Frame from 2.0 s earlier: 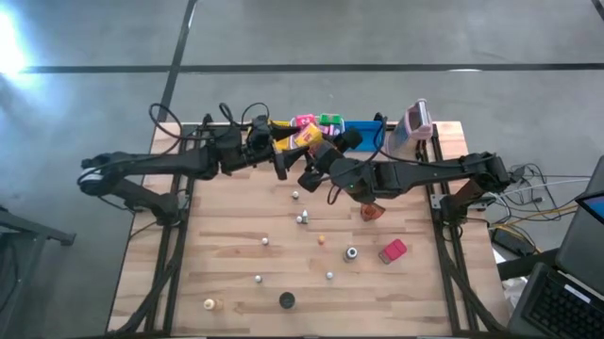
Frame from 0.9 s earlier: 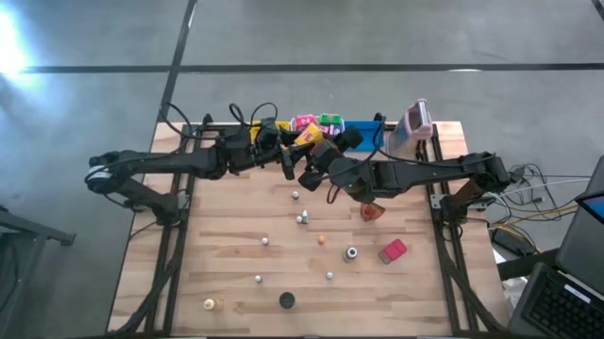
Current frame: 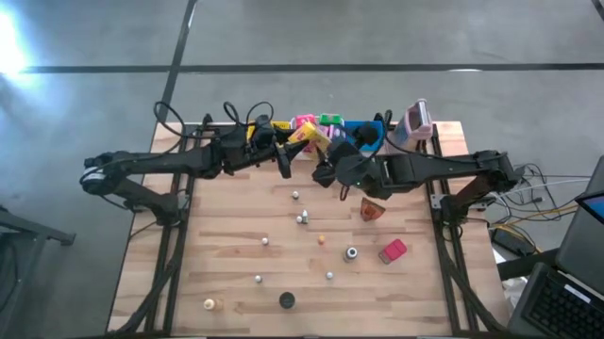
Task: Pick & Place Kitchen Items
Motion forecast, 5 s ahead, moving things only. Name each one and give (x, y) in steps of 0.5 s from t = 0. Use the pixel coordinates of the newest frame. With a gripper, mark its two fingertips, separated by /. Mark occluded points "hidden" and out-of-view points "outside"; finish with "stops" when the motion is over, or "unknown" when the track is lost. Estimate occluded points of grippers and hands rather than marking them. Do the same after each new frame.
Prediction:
yellow carton: (310, 137) (297, 132) (301, 129) (303, 128) (304, 128) (305, 132) (304, 135) (304, 139) stops
robot's left gripper: (303, 131)/(309, 140) (290, 123)/(298, 129) (295, 122)/(305, 126) (295, 123)/(305, 126) (297, 124)/(306, 127) (299, 129)/(308, 132) (302, 133)/(311, 136) (299, 136)/(308, 138) (301, 137)/(310, 140) (301, 132)/(314, 137) (285, 128)/(297, 136)
robot's right gripper: (319, 146)/(340, 126) (369, 152)/(391, 136) (382, 153)/(404, 138) (387, 155)/(409, 141) (389, 157)/(410, 142) (388, 157)/(410, 143) (388, 158)/(410, 144) (389, 160)/(410, 146) (388, 160)/(410, 146) (388, 160)/(410, 146) (383, 161)/(404, 146)

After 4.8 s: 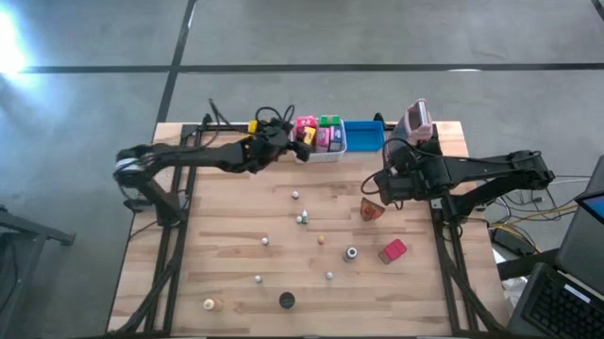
robot's left gripper: (292, 125)/(305, 132) (276, 130)/(287, 138) (256, 132)/(266, 141) (249, 144)/(257, 154) (249, 152)/(254, 163) (248, 154)/(252, 165) (246, 156)/(251, 168) (246, 157)/(251, 170) (247, 160)/(252, 172) stops
robot's right gripper: (385, 161)/(405, 146) (383, 162)/(403, 147) (374, 161)/(395, 147) (366, 170)/(385, 155) (361, 175)/(378, 158) (360, 187)/(373, 172) (362, 192)/(371, 180) (360, 202)/(369, 192) (352, 208)/(361, 195) (362, 213)/(372, 202) (365, 215)/(375, 203)

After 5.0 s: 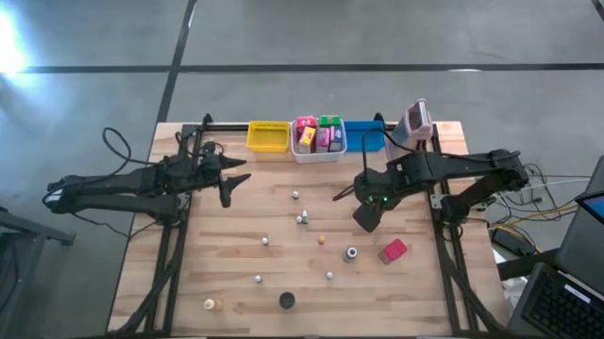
brown triangular packet: hidden hidden (371, 209) (371, 209) (370, 208) (369, 206) hidden (376, 131) (373, 126) (369, 124) (365, 127)
robot's right gripper: (365, 215)/(375, 203) (368, 216)/(376, 205) (370, 218)/(380, 206) (368, 214)/(376, 204) (371, 214)/(377, 206) (369, 207)/(369, 207) (362, 199)/(362, 199) (360, 145)/(360, 145) (362, 118)/(362, 118) (365, 116)/(365, 116) (359, 122)/(359, 122)

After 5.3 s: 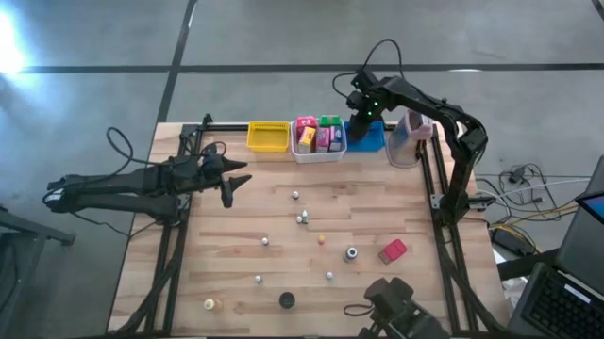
robot's right gripper: (356, 123)/(356, 123) (354, 129)/(354, 129) (350, 129)/(351, 127) (348, 127)/(353, 120) (352, 127)/(355, 121) (378, 180)/(378, 176) (395, 217)/(393, 208) (408, 232)/(402, 217) (402, 251)/(393, 233) (402, 258)/(391, 240) (401, 260)/(393, 244)

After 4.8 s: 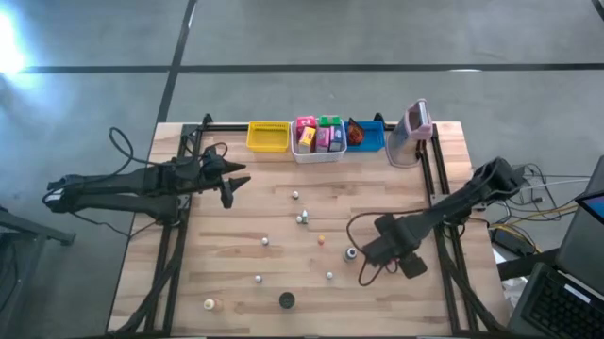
pink box: hidden hidden hidden hidden hidden hidden (375, 121) (370, 124) (362, 127) stops
robot's right gripper: (402, 260)/(392, 244) (399, 259)/(392, 246) (396, 255)/(391, 242) (385, 220)/(383, 207) (370, 172)/(373, 159) (375, 123)/(381, 111) (375, 126)/(379, 114) (371, 133)/(374, 122) (361, 133)/(363, 122) (359, 136)/(360, 125) (359, 132)/(361, 118)

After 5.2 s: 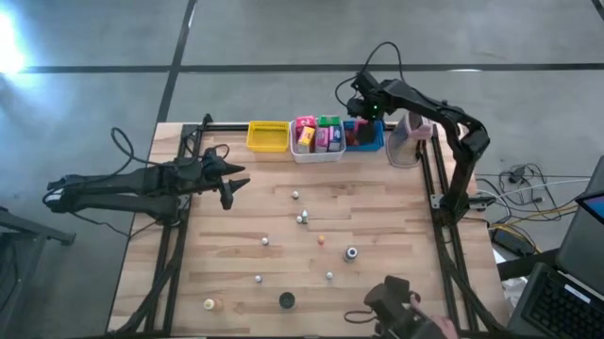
robot's left gripper: (245, 169)/(250, 180) (247, 174)/(251, 185) (263, 206)/(258, 219) (267, 248)/(260, 263) (274, 274)/(264, 288) (279, 279)/(268, 297) (282, 290)/(271, 305) (284, 289)/(273, 302) (289, 290)/(274, 307) (294, 293)/(279, 309) (298, 297)/(283, 313)
robot's right gripper: (360, 128)/(363, 114) (359, 121)/(363, 109) (356, 128)/(359, 119) (361, 126)/(363, 121) (358, 128)/(360, 123) (357, 130)/(361, 123) (357, 131)/(361, 122) (357, 130)/(361, 123) (357, 130)/(360, 124) stops

